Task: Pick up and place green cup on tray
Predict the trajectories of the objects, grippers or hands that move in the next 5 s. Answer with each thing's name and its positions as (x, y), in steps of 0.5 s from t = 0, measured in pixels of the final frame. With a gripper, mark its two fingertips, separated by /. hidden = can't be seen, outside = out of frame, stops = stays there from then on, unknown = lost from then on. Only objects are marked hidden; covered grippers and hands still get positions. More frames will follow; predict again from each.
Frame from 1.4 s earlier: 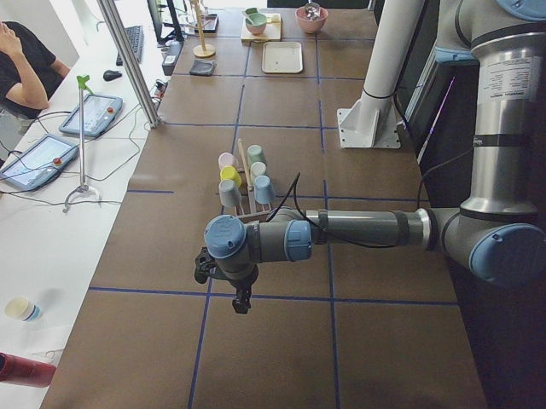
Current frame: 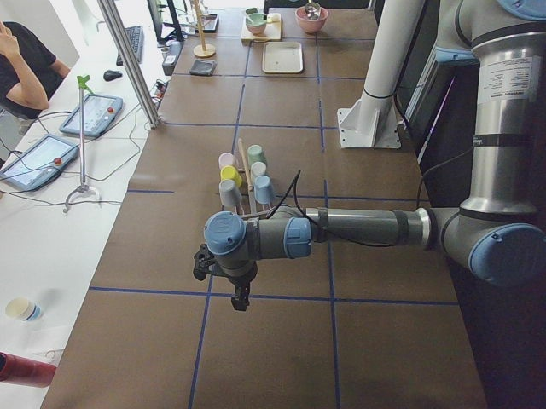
cream tray: (282, 57) (282, 57) (282, 57) (282, 57) (282, 57) (282, 57) (282, 57) (281, 56) (274, 49) (268, 42) (255, 47)
robot's right gripper: (264, 21)/(266, 15) (276, 31)/(278, 26) (282, 41)/(283, 35) (284, 46)/(286, 40) (285, 46)/(286, 42) (287, 45)/(288, 42) (287, 45)/(288, 42) (287, 44)/(287, 43) (285, 41)/(285, 41) (278, 29)/(279, 29) (269, 29)/(269, 28)

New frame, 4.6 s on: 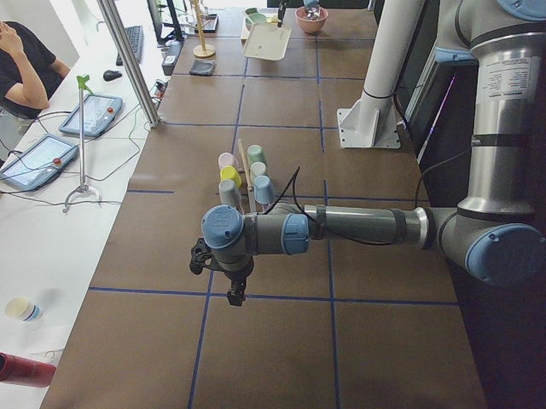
cream tray: (267, 41) (254, 48) (250, 65) (263, 89) (276, 114) (280, 125) stops
robot's left gripper: (242, 298)/(249, 268) (242, 298)/(249, 267) (241, 297)/(248, 266) (241, 297)/(248, 266) (241, 297)/(248, 267) (241, 297)/(248, 266) (228, 282)/(238, 252) (219, 235)/(235, 210) (226, 200)/(245, 181) (238, 163)/(260, 155) (247, 138)/(270, 139)
robot's right gripper: (278, 28)/(278, 28) (267, 30)/(267, 30) (261, 51)/(261, 50) (274, 81)/(275, 80) (286, 97)/(286, 96) (288, 100)/(288, 99) (282, 93)/(283, 89) (272, 79)/(273, 71) (265, 64)/(265, 55) (264, 52)/(263, 43) (266, 44)/(265, 34)

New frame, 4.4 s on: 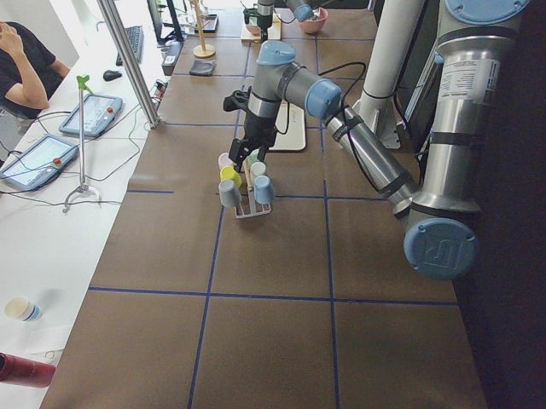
robot's left gripper: (237, 171)/(259, 161) (246, 140)/(269, 139) (255, 133)/(277, 142) (264, 124)/(281, 141) (264, 116)/(278, 135) (263, 126)/(276, 143) (261, 139)/(272, 153) (255, 144)/(266, 158) (251, 148)/(261, 162) (250, 152)/(260, 166) (250, 154)/(258, 166)
robot's right gripper: (264, 54)/(262, 45) (265, 45)/(264, 35) (267, 42)/(266, 33) stops

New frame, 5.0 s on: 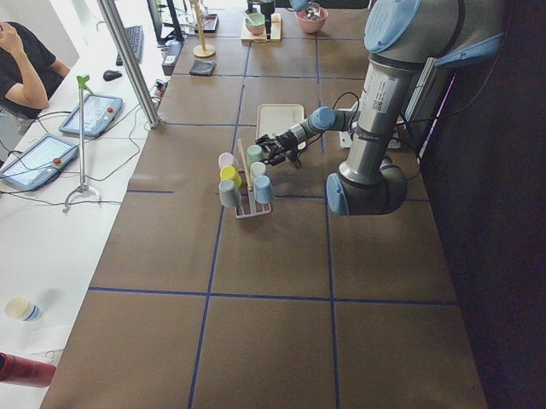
green cup: (256, 157) (254, 156) (253, 155) (253, 152) (253, 150) (254, 148) (255, 147) (256, 144) (257, 140) (260, 129) (265, 110)
robot's left gripper: (250, 154)/(258, 166) (249, 155)/(256, 165) (247, 153)/(254, 163) (246, 149)/(253, 160) (247, 147)/(254, 158) (248, 146)/(256, 156) (250, 144)/(257, 154) (251, 142)/(258, 152) (251, 137)/(259, 148) (251, 125)/(259, 137) (254, 100)/(263, 115)

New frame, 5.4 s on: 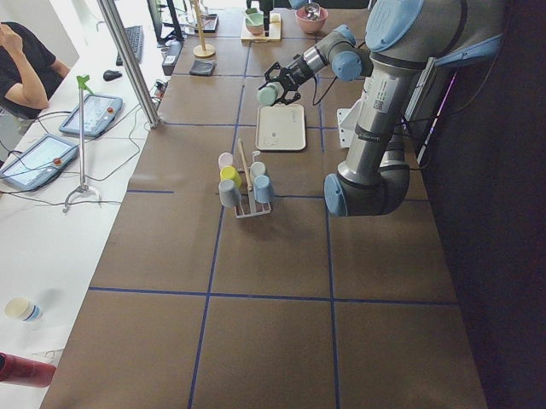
green cup: (270, 94) (271, 87) (272, 88) (271, 94) (270, 101) (270, 109) (272, 113) (274, 115) (277, 118) stops
robot's left gripper: (259, 92)/(269, 107) (265, 85)/(275, 92) (264, 91)/(274, 91) (264, 101)/(273, 95) (265, 110)/(274, 102) (265, 118)/(273, 111) (268, 119)/(276, 112) (270, 120)/(278, 113) (270, 120)/(279, 112) (270, 118)/(281, 108) (271, 110)/(283, 100)
robot's right gripper: (267, 38)/(266, 29) (266, 37)/(266, 29) (266, 37)/(266, 29) (266, 37)/(266, 29) (266, 36)/(266, 28) (264, 28)/(264, 20) (265, 21)/(264, 14) stops

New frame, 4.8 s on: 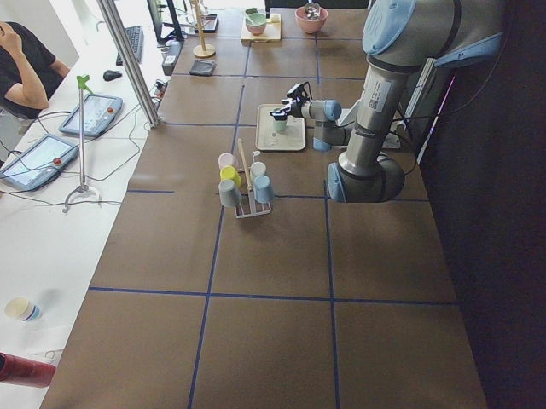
robot's left gripper: (271, 114)/(282, 103) (269, 106)/(281, 96) (262, 92)/(275, 83) (248, 84)/(261, 76) (221, 99)/(236, 88) (189, 147)/(207, 130) (178, 198)/(196, 177) (201, 269)/(216, 242) (225, 298)/(237, 268) (227, 302)/(234, 271) (227, 304)/(233, 272)
robot's right gripper: (267, 19)/(266, 12) (267, 19)/(266, 12) (267, 18)/(266, 12) (266, 16)/(265, 9) (266, 10)/(264, 4) (268, 5)/outside stops

